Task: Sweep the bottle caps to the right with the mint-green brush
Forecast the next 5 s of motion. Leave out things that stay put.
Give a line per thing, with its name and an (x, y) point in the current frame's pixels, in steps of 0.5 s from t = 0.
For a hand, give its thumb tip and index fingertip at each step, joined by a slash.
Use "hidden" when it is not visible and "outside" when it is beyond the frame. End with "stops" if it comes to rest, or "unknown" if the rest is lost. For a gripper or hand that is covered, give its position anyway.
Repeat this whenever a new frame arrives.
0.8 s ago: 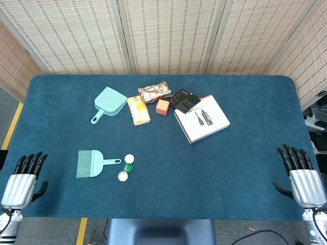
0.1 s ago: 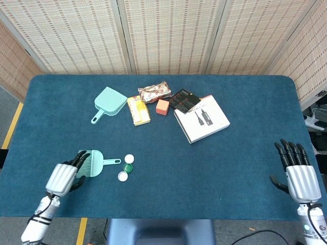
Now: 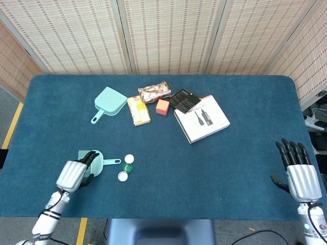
mint-green brush: (95, 163) (95, 163) (95, 163) (93, 163) (99, 157) (111, 164) (122, 169) (137, 176) (139, 171) (137, 165) (150, 176)
green bottle cap: (128, 168) (128, 168) (128, 168) (128, 168) (128, 168) (128, 168) hidden hidden hidden (149, 175) hidden
white bottle cap: (123, 176) (123, 176) (123, 176) (123, 176) (123, 176) (123, 176) hidden hidden hidden (143, 185) hidden
left robot hand: (92, 175)/(99, 154) (106, 169)/(112, 153) (108, 168)/(112, 155) (105, 166)/(109, 155) (108, 162)/(112, 151) (117, 170)/(119, 159) (126, 175)/(129, 165) (140, 182)/(145, 173) (143, 177)/(147, 168) (142, 171)/(146, 162) (155, 185)/(159, 176)
right robot hand: (271, 176)/(276, 142) (272, 176)/(277, 142) (275, 177)/(281, 142) (275, 177)/(281, 143) (275, 178)/(281, 144) (275, 179)/(280, 145) (274, 179)/(280, 146) (276, 179)/(282, 145) (277, 180)/(284, 145) stops

